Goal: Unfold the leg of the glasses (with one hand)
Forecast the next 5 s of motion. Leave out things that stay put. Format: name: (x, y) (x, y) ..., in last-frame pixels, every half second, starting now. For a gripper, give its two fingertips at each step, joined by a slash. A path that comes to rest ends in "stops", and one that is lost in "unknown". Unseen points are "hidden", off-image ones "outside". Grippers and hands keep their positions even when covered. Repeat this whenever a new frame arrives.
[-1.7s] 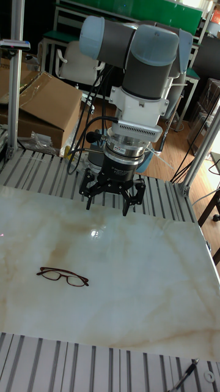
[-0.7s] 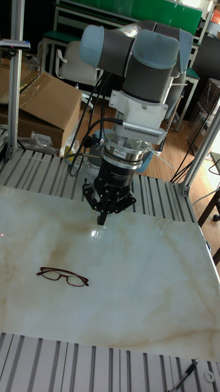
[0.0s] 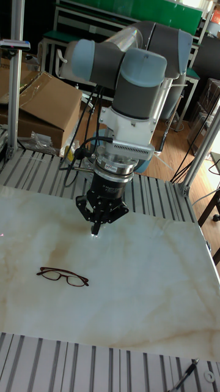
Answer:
black two-finger gripper: (93, 234)/(96, 234) (90, 243)/(93, 243) (86, 250)/(91, 251) (82, 256)/(93, 255) (81, 260)/(92, 257) (80, 263)/(91, 259) (78, 266)/(89, 261) (73, 269)/(82, 263) (66, 272)/(74, 266) (64, 273)/(71, 267) (63, 273)/(70, 268)

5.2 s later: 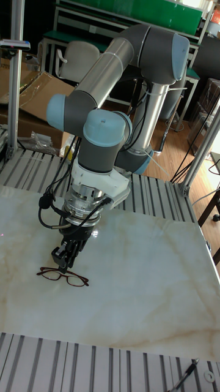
red-brown framed glasses: (63, 277) (63, 277) (63, 277) (63, 277) (63, 277) (63, 277) (63, 277) (64, 275) (64, 271) (65, 264) (66, 257)
black two-finger gripper: (63, 273)/(70, 267) (68, 274)/(75, 268) (69, 276)/(76, 271) (70, 277)/(76, 272) (71, 276)/(77, 271) (71, 277)/(78, 272) (72, 278)/(78, 272) (75, 277)/(76, 275) (75, 270)/(76, 269) (76, 261)/(78, 260) (79, 254)/(81, 253)

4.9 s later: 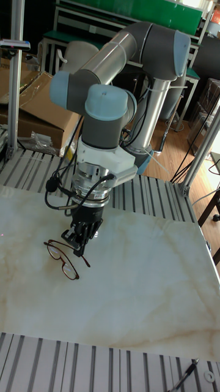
red-brown framed glasses: (65, 259) (70, 250) (76, 245) (81, 245) (85, 245) (86, 246) (86, 248) (86, 254) (87, 257) (88, 258) (81, 261)
black two-finger gripper: (78, 256)/(80, 255) (84, 247)/(86, 245) (90, 242)/(93, 241) (96, 241)/(98, 239) (100, 240)/(102, 239) (101, 240)/(104, 239) (101, 242)/(104, 241) (101, 248)/(103, 247) (102, 251)/(105, 250) stops

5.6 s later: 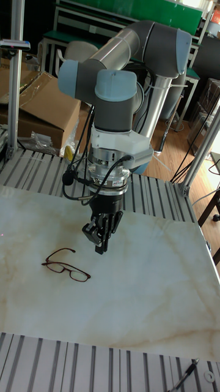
black two-finger gripper: (100, 254)/(105, 251) (99, 252)/(104, 249) (100, 254)/(102, 253) (96, 260)/(98, 259) (92, 262)/(94, 261) (88, 263)/(91, 262) (86, 263)/(88, 262) (84, 267)/(86, 266) (84, 276)/(86, 274) (82, 280)/(84, 279) (77, 278)/(79, 277)

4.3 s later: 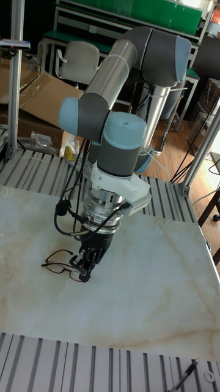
red-brown framed glasses: (65, 267) (65, 267) (65, 267) (62, 267) (59, 267) (58, 267) (57, 265) (52, 266) (49, 267) stops
black two-finger gripper: (84, 281)/(86, 280) (79, 279)/(81, 278) (75, 270)/(77, 269) (71, 262)/(74, 261) (68, 257)/(71, 256) (67, 255)/(70, 254) (67, 252)/(69, 251) (67, 252)/(69, 251) (70, 254)/(72, 253) (71, 260)/(74, 259) (69, 264)/(77, 260)

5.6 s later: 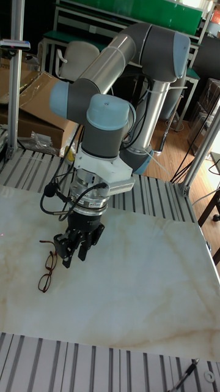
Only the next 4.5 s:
black two-finger gripper: (66, 267)/(82, 260) (58, 265)/(82, 256) (54, 264)/(81, 256) (52, 264)/(79, 257) (49, 265)/(77, 259) (47, 266)/(74, 260) (45, 268)/(72, 262) (43, 269)/(71, 264) (43, 271)/(71, 265) (45, 273)/(72, 266)

